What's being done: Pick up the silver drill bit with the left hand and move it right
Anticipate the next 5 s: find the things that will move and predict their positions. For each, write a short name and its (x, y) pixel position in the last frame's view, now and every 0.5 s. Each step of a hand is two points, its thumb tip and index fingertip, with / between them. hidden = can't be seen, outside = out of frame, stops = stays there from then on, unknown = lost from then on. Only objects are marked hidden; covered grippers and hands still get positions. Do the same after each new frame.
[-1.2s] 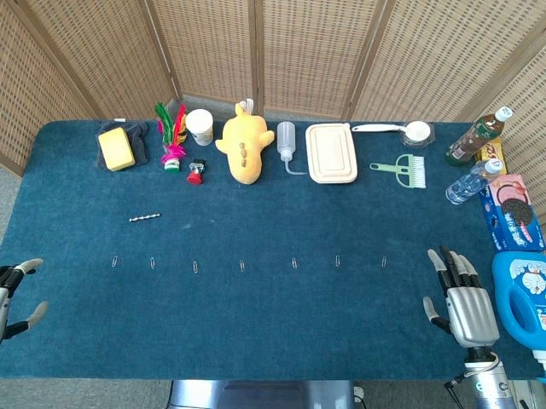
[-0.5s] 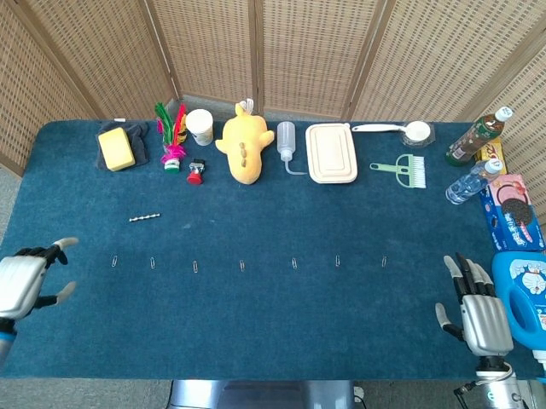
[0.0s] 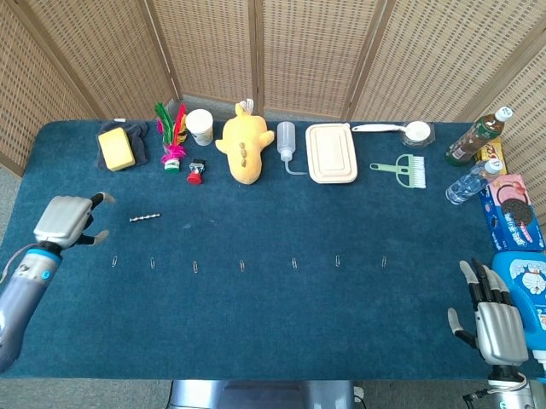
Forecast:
silver drill bit: (144, 217) (144, 217) (144, 217) (144, 217) (144, 218) (143, 220) (145, 216) (151, 216) (160, 231) (157, 251) (154, 260)
left robot hand: (108, 232)/(113, 201) (127, 218)/(130, 203) (141, 218)/(143, 208) (152, 219)/(154, 211) (154, 221)/(156, 214) (150, 223)/(152, 217) (151, 219)/(152, 213) (157, 219)/(159, 214) (166, 236)/(169, 230) (164, 255)/(167, 250) (161, 263)/(164, 257)
right robot hand: (450, 309)/(462, 262) (449, 310)/(461, 262) (451, 308)/(463, 261) (456, 308)/(469, 261) (460, 310)/(475, 263) (464, 313)/(479, 265) (464, 313)/(479, 265) (459, 313)/(475, 265) (455, 315)/(470, 267) stops

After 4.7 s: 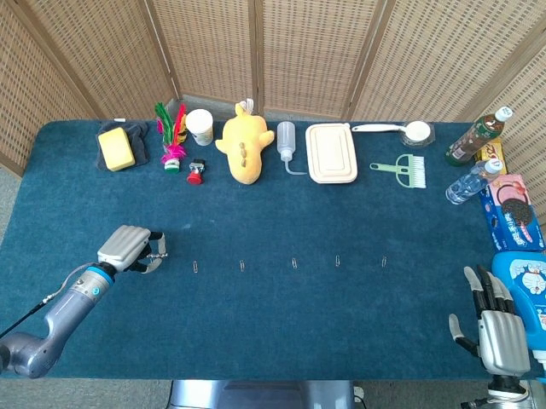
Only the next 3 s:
silver drill bit: (153, 256) (154, 262) (156, 251) (161, 218) (185, 222) (195, 220) (195, 220)
left robot hand: (160, 259)/(162, 253) (162, 265)/(165, 259) (165, 254)/(167, 248) (163, 221)/(167, 212) (169, 221)/(177, 203) (144, 253)/(155, 212) (67, 292)/(67, 247)
right robot hand: (452, 314)/(467, 268) (454, 315)/(469, 268) (456, 316)/(472, 269) (454, 314)/(468, 268) (456, 314)/(470, 268) (449, 308)/(461, 261) (427, 302)/(433, 255)

